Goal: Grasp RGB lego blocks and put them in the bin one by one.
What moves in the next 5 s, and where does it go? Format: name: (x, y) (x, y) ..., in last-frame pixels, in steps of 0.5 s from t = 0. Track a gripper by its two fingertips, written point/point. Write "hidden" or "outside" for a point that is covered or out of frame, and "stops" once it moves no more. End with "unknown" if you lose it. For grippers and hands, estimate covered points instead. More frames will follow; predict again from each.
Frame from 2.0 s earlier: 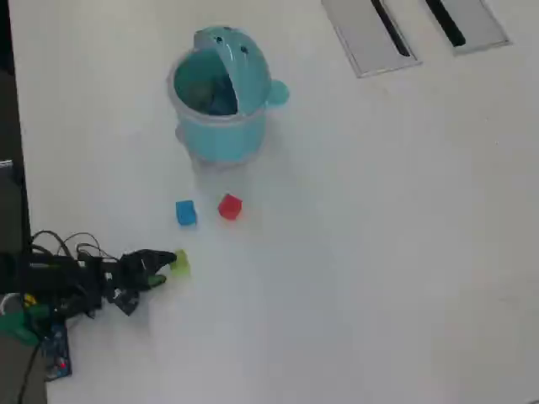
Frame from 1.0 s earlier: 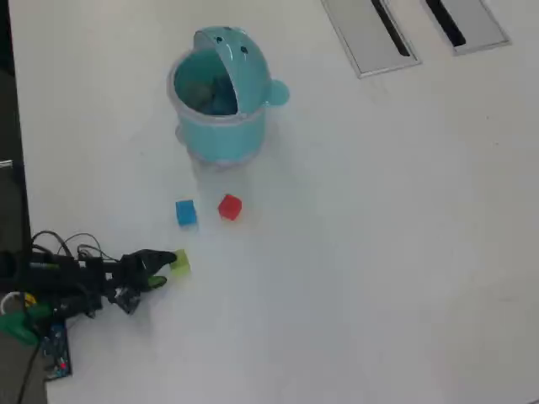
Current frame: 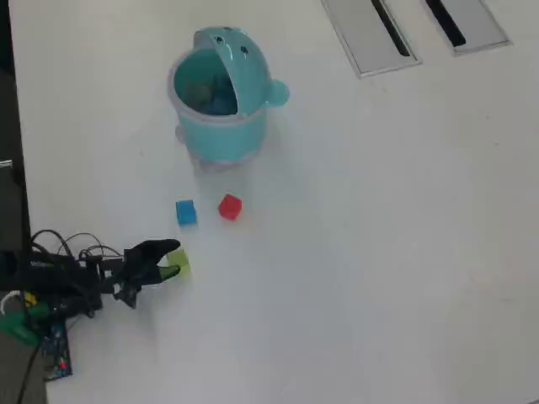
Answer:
red block: (230, 207) (230, 207) (230, 207) (230, 207) (230, 207) (230, 207) (229, 206) (228, 205) (226, 198) (214, 168) (189, 134)
gripper: (182, 244)/(180, 262) (172, 220)/(178, 239) (171, 196)/(181, 215) (163, 182)/(177, 196) (171, 189)/(185, 198) (197, 179)/(211, 189) (214, 190)/(227, 199) (223, 198)/(236, 206) (222, 197)/(231, 201) (210, 160)/(220, 164) (183, 127)/(194, 133)

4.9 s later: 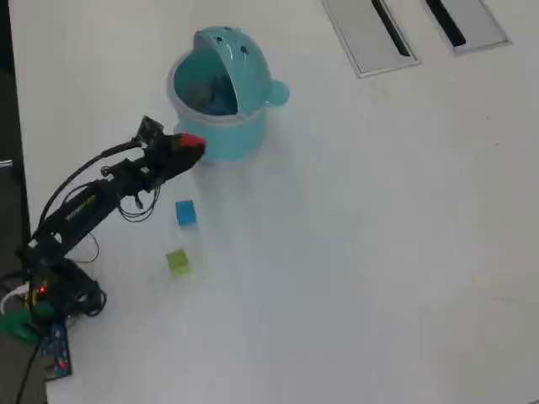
red block: (192, 144) (176, 93) (186, 84) hidden hidden hidden hidden hidden hidden hidden hidden
gripper: (188, 134)/(199, 140) (171, 84)/(184, 89) (180, 65)/(192, 69) (183, 64)/(198, 68) (180, 84)/(195, 89) (188, 133)/(203, 143) (197, 200)/(207, 216) (182, 228)/(191, 244) (173, 239)/(182, 255) (170, 244)/(179, 260) (174, 242)/(183, 259)

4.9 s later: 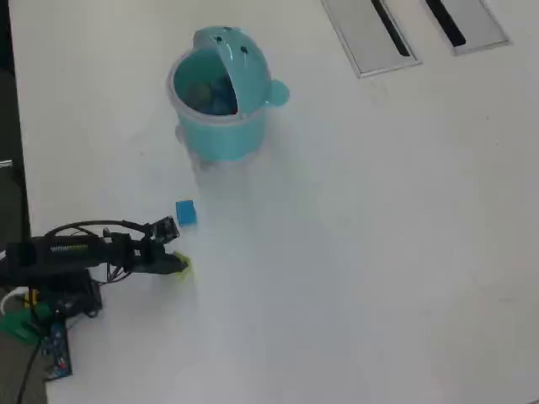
green block: (179, 264) (179, 266) (179, 266) (179, 266) (179, 266) (179, 266) (180, 266) (179, 259) (181, 238) (180, 213) (176, 164)
gripper: (175, 242)/(183, 258) (169, 236)/(179, 252) (177, 235)/(188, 249) (163, 246)/(176, 256) (162, 250)/(175, 260) (172, 253)/(186, 262) (175, 259)/(187, 269) (173, 259)/(183, 267) (179, 230)/(186, 239) (180, 204)/(187, 215) (173, 155)/(182, 166)

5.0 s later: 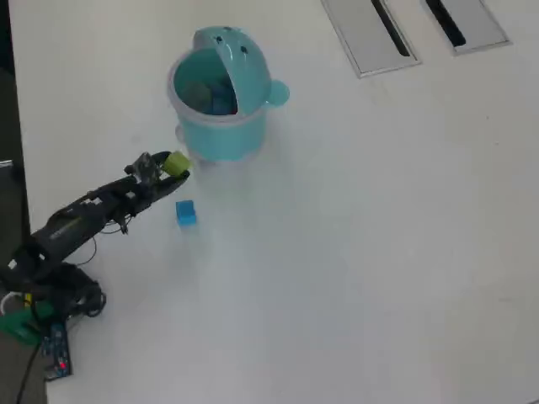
green block: (176, 164) (179, 117) (181, 80) hidden hidden hidden hidden hidden hidden hidden hidden
gripper: (173, 155)/(182, 166) (176, 103)/(188, 113) (182, 72)/(194, 78) (195, 74)/(210, 79) (189, 91)/(205, 97) (175, 112)/(191, 117) (167, 139)/(182, 147) (165, 163)/(179, 175) (159, 177)/(174, 187) (160, 192)/(176, 195) (171, 199)/(187, 198)

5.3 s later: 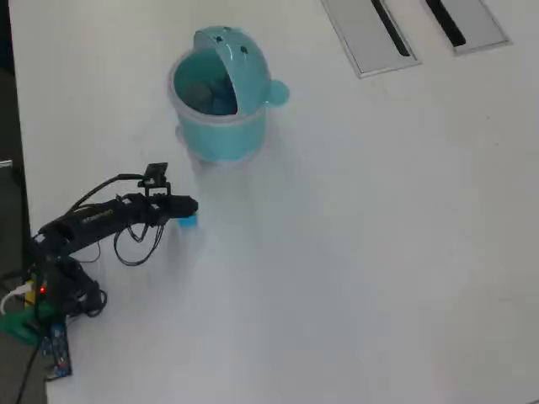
blue block: (186, 213) (186, 213) (187, 212) hidden (165, 143) (152, 97) (173, 75) (208, 75) hidden hidden hidden
gripper: (176, 206)/(191, 205) (182, 208)/(197, 207) (185, 211)/(197, 210) (176, 190)/(187, 189) (158, 145)/(170, 148) (146, 88)/(161, 93) (166, 64)/(180, 72) (202, 67)/(215, 75) (193, 75)/(210, 84) (176, 87)/(194, 98) (167, 103)/(186, 119)

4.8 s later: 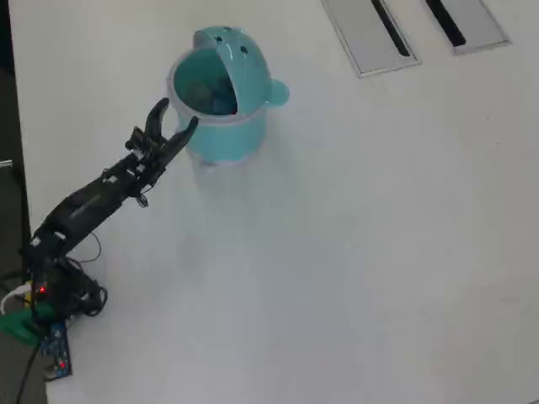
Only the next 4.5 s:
gripper: (172, 97)/(190, 111) (158, 114)/(177, 131) (161, 151)/(177, 169) (173, 197)/(184, 213) (171, 222)/(179, 237) (174, 234)/(179, 248) (179, 252)/(172, 266) (176, 258)/(166, 272) (175, 257)/(165, 271) unknown

